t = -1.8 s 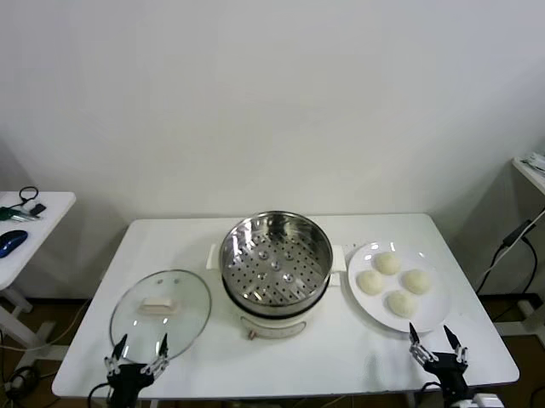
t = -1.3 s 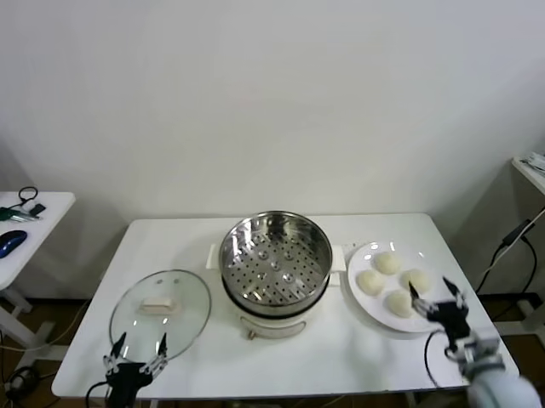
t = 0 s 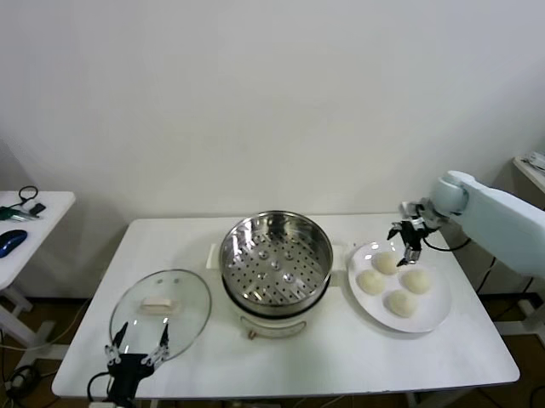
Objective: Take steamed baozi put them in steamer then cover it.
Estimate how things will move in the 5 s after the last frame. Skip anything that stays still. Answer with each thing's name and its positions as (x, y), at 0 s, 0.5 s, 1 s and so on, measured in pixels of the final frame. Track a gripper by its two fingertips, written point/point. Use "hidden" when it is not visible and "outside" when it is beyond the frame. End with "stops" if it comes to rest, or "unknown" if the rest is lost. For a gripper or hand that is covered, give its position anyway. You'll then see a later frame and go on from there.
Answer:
white baozi: (387, 263) (386, 262) (386, 262) (384, 250) (324, 189) (304, 211) (285, 234) (277, 242) stops
robot's right gripper: (391, 243)/(399, 270) (389, 247)/(394, 272) (388, 253)/(392, 273) (375, 228)/(382, 247) (292, 190)/(314, 206) (269, 229)/(295, 236) (268, 240)/(292, 245) (264, 239)/(293, 246) (297, 206)/(324, 225) (373, 225)/(385, 253) (380, 258)/(386, 286)

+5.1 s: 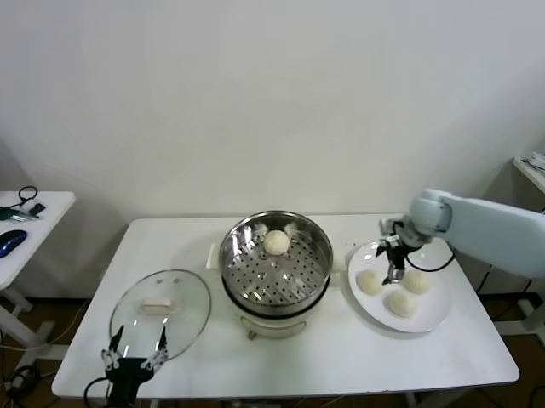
white baozi: (370, 281) (370, 281) (369, 275) (325, 267) (280, 259) (253, 256) (250, 261) stops
robot's right gripper: (379, 261)/(384, 289) (374, 271)/(376, 295) (371, 258)/(374, 281) (324, 193)/(327, 218) (263, 228)/(266, 255) (255, 249)/(257, 275) (255, 244)/(256, 275) (322, 221)/(328, 252) (397, 255)/(405, 286) (405, 283)/(412, 314) (404, 292)/(408, 318)

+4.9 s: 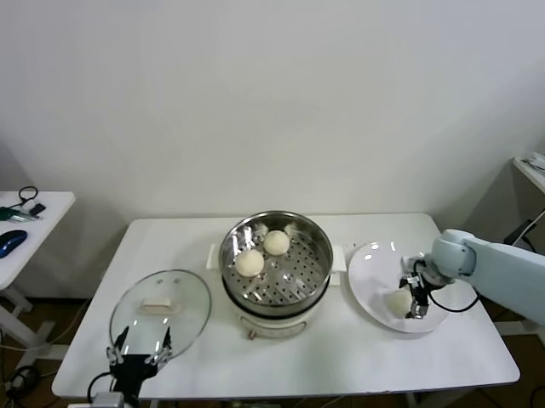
white baozi: (401, 302) (399, 297) (346, 283) (294, 269) (272, 286) stops
robot's right gripper: (403, 291)/(408, 319) (399, 282)/(404, 305) (339, 201)/(355, 223) (269, 246)/(295, 257) (265, 284)/(291, 289) (261, 278)/(295, 285) (319, 223)/(346, 246) (398, 232)/(411, 261) (416, 260)/(426, 288) (415, 269)/(423, 295) (417, 266)/(423, 287)

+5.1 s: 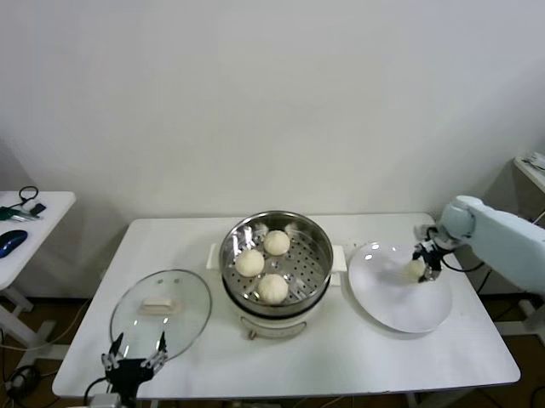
white baozi: (417, 269) (363, 219) (324, 241) (306, 256) (303, 262) stops
robot's left gripper: (121, 333)/(161, 330) (124, 328)/(164, 327) (121, 329)/(162, 327) (122, 329)/(162, 328) (121, 329)/(161, 327) (116, 319)/(158, 318) (112, 303)/(153, 303) (108, 298)/(150, 300) (88, 295)/(132, 302) (124, 297)/(147, 312) (141, 296)/(152, 313)
robot's right gripper: (414, 259)/(420, 280) (354, 211)/(362, 234) (311, 232)/(317, 257) (306, 250)/(312, 275) (300, 246)/(307, 276) (297, 196)/(290, 226) (349, 165)/(326, 186) (404, 211)/(374, 220) (417, 278)/(385, 281) (426, 298)/(392, 299) (434, 307)/(399, 308)

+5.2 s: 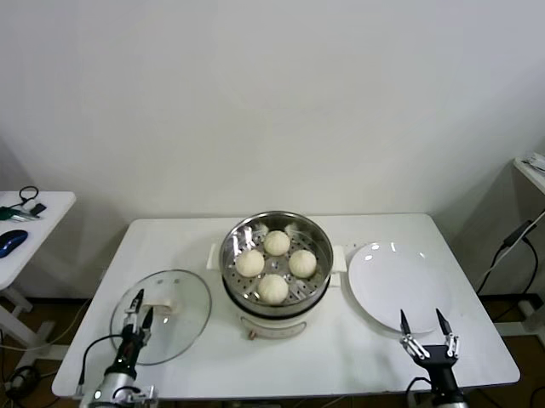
glass lid with white handle: (160, 316) (160, 316) (157, 315) (143, 299) (150, 277) (182, 257) (234, 251) (265, 253) (277, 258) stops
robot's left gripper: (143, 291)/(153, 308) (145, 285)/(151, 298) (147, 291)/(148, 293) (137, 279)/(138, 280) (115, 245)/(116, 247) (157, 223)/(158, 225) (218, 221)/(219, 223) (262, 217)/(262, 219) (269, 224)/(269, 226) (270, 228)/(270, 230) (266, 228)/(266, 230)
robot's right gripper: (437, 310)/(401, 310) (442, 313)/(406, 312) (444, 312)/(407, 311) (447, 312)/(410, 310) (448, 313)/(411, 311) (444, 309)/(407, 308) (442, 307)/(406, 307) (447, 308)/(411, 307) (449, 309)/(413, 308) stops

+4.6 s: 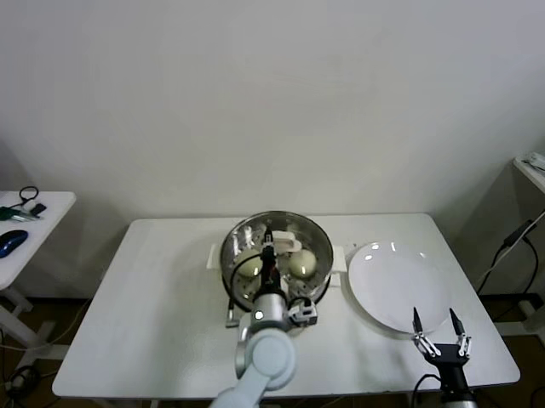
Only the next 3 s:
robot's left gripper: (269, 227)/(269, 230) (266, 229)/(266, 231) (265, 222)/(266, 236) (263, 219)/(271, 244) (219, 209)/(247, 230) (141, 244)/(183, 252) (121, 284)/(158, 284)
robot's right gripper: (451, 310)/(414, 308) (449, 312)/(413, 310) (447, 310)/(410, 309) (439, 309)/(404, 309) (445, 310)/(409, 307) (451, 314)/(415, 309) (450, 315)/(415, 310)

